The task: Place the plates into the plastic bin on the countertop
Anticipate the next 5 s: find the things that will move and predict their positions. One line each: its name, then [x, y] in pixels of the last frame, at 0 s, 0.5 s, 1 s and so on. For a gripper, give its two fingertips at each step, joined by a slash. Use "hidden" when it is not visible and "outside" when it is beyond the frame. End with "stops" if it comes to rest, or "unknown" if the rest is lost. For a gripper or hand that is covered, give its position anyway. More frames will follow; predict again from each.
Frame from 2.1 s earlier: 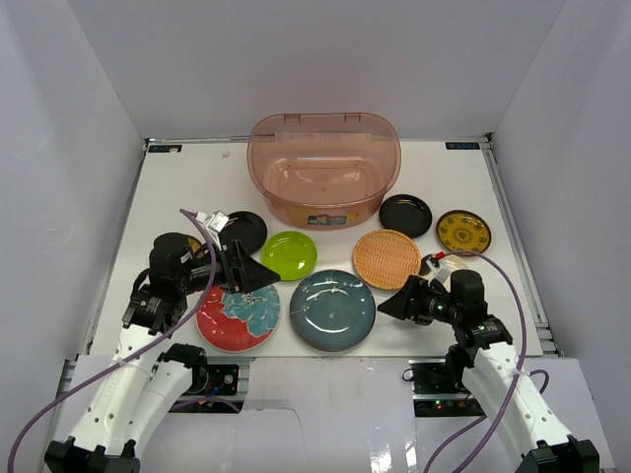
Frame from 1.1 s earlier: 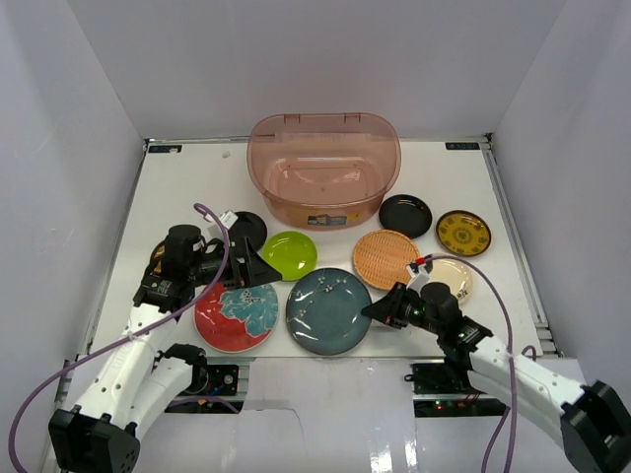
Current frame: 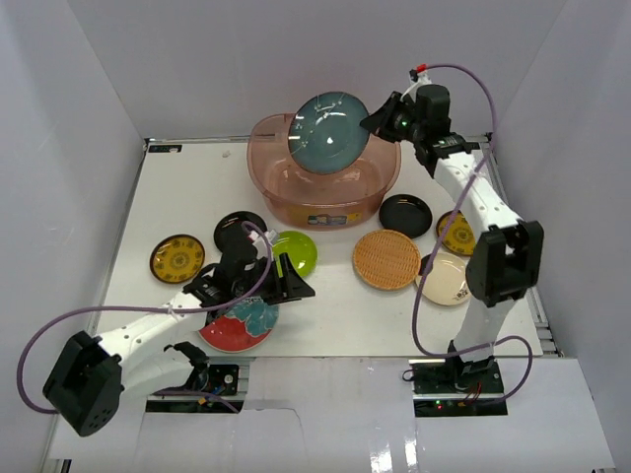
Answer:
dark teal plate: [328, 133] [322, 174] [321, 190] [321, 191] [321, 191] [321, 191] [320, 192] [319, 192] [319, 192] hidden hidden
orange woven plate: [386, 259] [386, 259] [386, 259] [377, 265] [364, 243] [349, 199] [333, 196] [317, 192] [315, 192] hidden hidden
red and teal floral plate: [237, 311] [237, 311] [237, 311] [237, 311] [237, 311] [237, 311] [237, 311] [237, 311] [241, 314] [273, 271] [327, 181]
robot's left gripper: [301, 297]/[315, 293] [334, 287]/[352, 284] [344, 279]/[363, 275] [361, 260]/[362, 260] [339, 250]/[339, 250] [307, 149]/[307, 149] [295, 180]/[297, 179] [275, 173]/[302, 164] [220, 225]/[249, 213] [209, 272]/[231, 250] [187, 287]/[194, 258]
robot's right gripper: [361, 122]/[362, 122] [347, 171]/[349, 172] [331, 161]/[356, 165] [350, 176]/[374, 176] [377, 229]/[398, 223] [377, 275]/[389, 272] [342, 306]/[356, 302] [295, 309]/[313, 310] [262, 310]/[267, 312] [310, 315]/[310, 315] [364, 199]/[364, 199]

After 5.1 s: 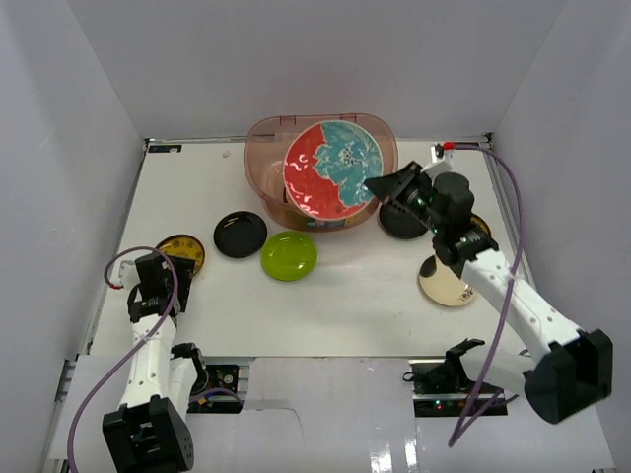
red and teal floral plate: [333, 170] [327, 177] [320, 184] [323, 184] [320, 187] stops
yellow patterned plate: [177, 258] [178, 256] [178, 254] [181, 244] [183, 216] [230, 197] [282, 178] [314, 179] [318, 192] stops
lime green plate: [289, 255] [289, 255] [289, 255] [289, 255] [289, 255] [287, 255] [284, 255] [296, 249] [324, 215] [329, 167] [324, 179]
robot's left gripper: [186, 291]/[192, 262] [179, 292]/[181, 264] [180, 280]/[180, 273] [171, 263]/[171, 263] [174, 247]/[174, 247] [225, 167]/[225, 167] [284, 169]/[284, 169] [290, 186]/[290, 186] [292, 169]/[315, 158] [213, 196]/[236, 181] [206, 264]/[222, 240]
robot's right gripper: [365, 182]/[365, 182] [347, 159]/[347, 159] [340, 176]/[348, 181] [336, 165]/[359, 172] [351, 183]/[374, 184] [321, 271]/[338, 275] [303, 256]/[312, 262] [327, 273]/[327, 273] [359, 217]/[359, 217] [358, 167]/[358, 167] [342, 171]/[344, 172]

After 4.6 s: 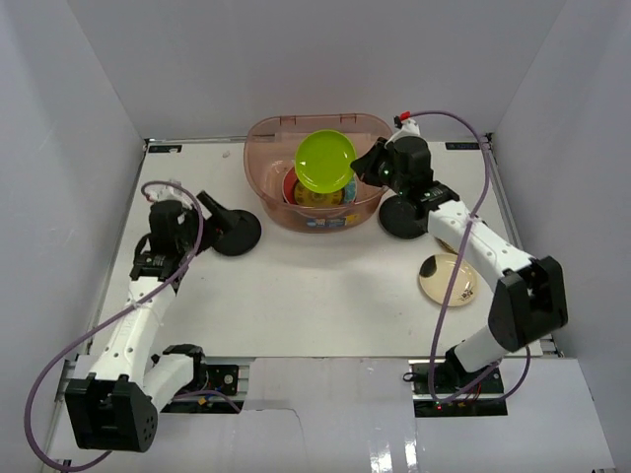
lime green plate: [325, 162] [323, 182] [322, 191] [321, 190] [321, 190] [321, 190] [321, 190] [321, 190] [321, 190] hidden hidden
black plate: [235, 232] [235, 232] [238, 232] [236, 218] [247, 199] [282, 178] [315, 169] [322, 187] stops
cream plate with dark patch: [448, 280] [448, 280] [448, 280] [448, 280] [446, 278] [439, 275] [439, 240] [413, 184] [343, 175] [322, 182] [322, 189]
robot's left gripper: [214, 232]/[237, 215] [207, 264]/[223, 240] [218, 258]/[225, 246] [220, 239]/[220, 239] [238, 233]/[238, 233] [243, 173]/[243, 173] [296, 164]/[296, 164] [299, 189]/[299, 189] [283, 170]/[308, 163] [278, 215]/[299, 212] [288, 268]/[305, 273]
robot's right gripper: [353, 164]/[353, 164] [339, 173]/[348, 175] [390, 172]/[403, 176] [470, 254]/[484, 272] [462, 281]/[477, 302] [455, 290]/[455, 290] [469, 256]/[469, 256] [431, 188]/[431, 188] [371, 169]/[371, 169] [339, 175]/[349, 177] [444, 178]/[459, 188]

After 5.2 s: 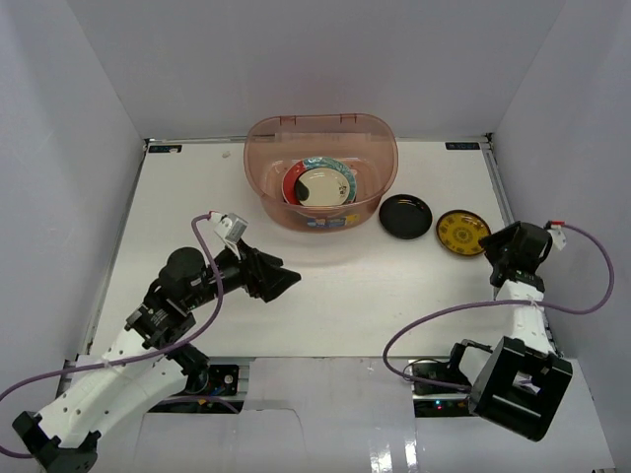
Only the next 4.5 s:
yellow patterned plate: [463, 233] [459, 229] [432, 112] [322, 160] [321, 185] [321, 186] [321, 186] [321, 186] hidden [321, 186]
black plate: [405, 216] [405, 216] [404, 216] [404, 216] [404, 216] [404, 216] [405, 206] [415, 136] [335, 175] [321, 188]
robot's left gripper: [283, 260]/[300, 274] [271, 256]/[293, 270] [257, 248]/[282, 258] [250, 244]/[276, 253] [248, 244]/[275, 252] [241, 243]/[269, 248] [223, 237]/[254, 238] [209, 237]/[241, 232] stops
robot's right gripper: [485, 237]/[495, 252] [474, 248]/[474, 249] [468, 140]/[468, 140] [346, 153]/[346, 153] [340, 157]/[357, 161] [435, 211]/[450, 222] [424, 225]/[424, 225] [444, 148]/[444, 148] [352, 168]/[352, 168] [335, 162]/[360, 165]

